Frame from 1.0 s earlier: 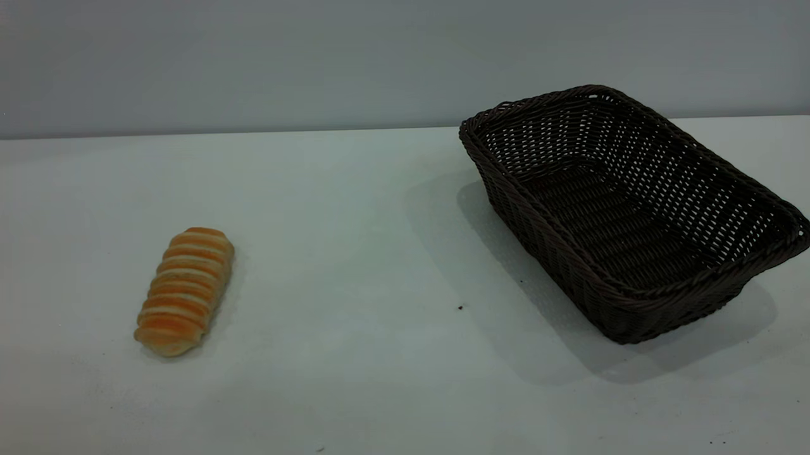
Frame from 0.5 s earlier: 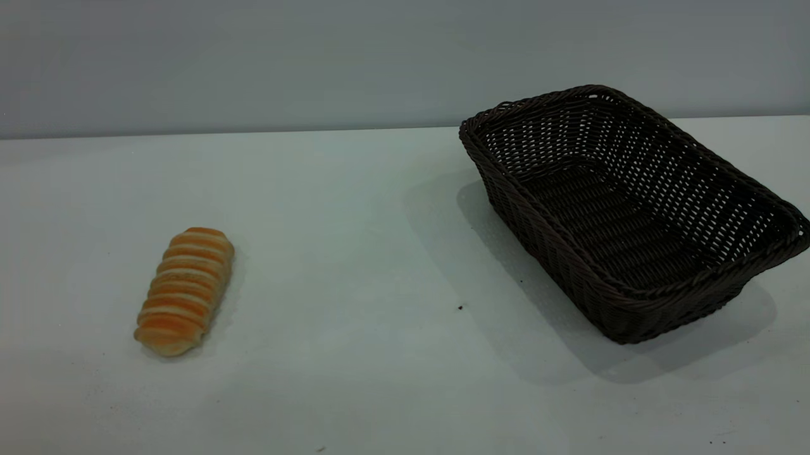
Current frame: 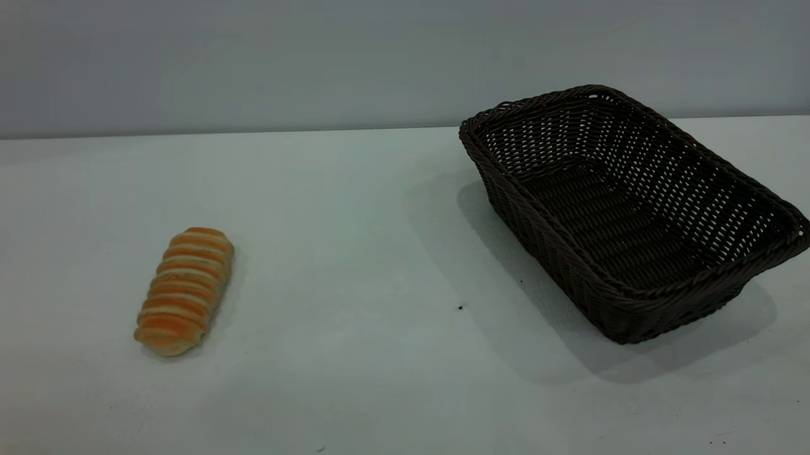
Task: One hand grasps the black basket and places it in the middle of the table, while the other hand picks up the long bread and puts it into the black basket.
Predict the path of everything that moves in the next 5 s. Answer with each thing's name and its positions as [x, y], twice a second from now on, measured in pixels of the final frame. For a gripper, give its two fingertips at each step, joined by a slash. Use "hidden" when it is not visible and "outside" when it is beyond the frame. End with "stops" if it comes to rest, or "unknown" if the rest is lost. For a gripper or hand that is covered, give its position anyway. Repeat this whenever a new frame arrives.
black wicker basket: [630, 215] [630, 215] [630, 215] [630, 215] [630, 215] [603, 220] [550, 229] [497, 238] [470, 244] stops
robot's left gripper: outside outside outside outside outside outside outside outside outside outside/[67, 216] [131, 278]/[184, 276]
robot's right gripper: outside outside outside [729, 234]/[795, 274] [667, 259]/[714, 306] [666, 280]/[696, 318] [665, 298]/[671, 306] [610, 249]/[618, 253] [591, 254]/[602, 256] [630, 134]/[668, 143] outside

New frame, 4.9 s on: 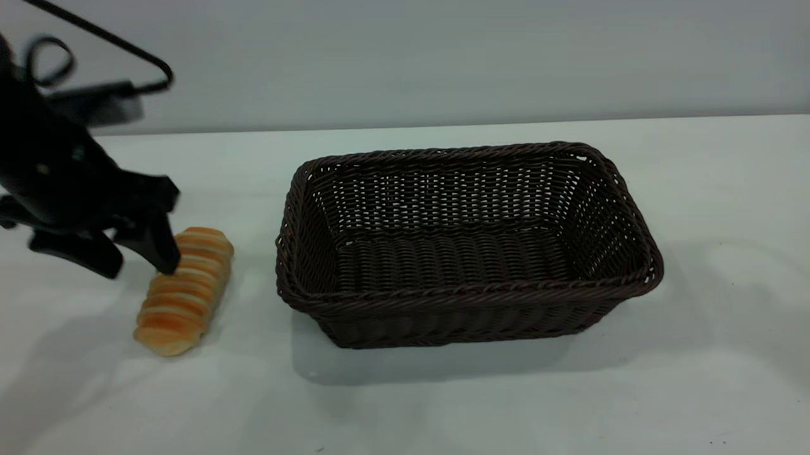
long striped bread: [185, 291] [190, 288] [253, 272] [363, 245] [452, 231] [419, 257] stops
robot's left gripper: [113, 265]/[168, 262] [174, 303]/[217, 303] [166, 257]/[179, 259] [258, 95]/[268, 100] [436, 241]/[445, 250] [389, 141]/[434, 175] outside outside outside outside outside

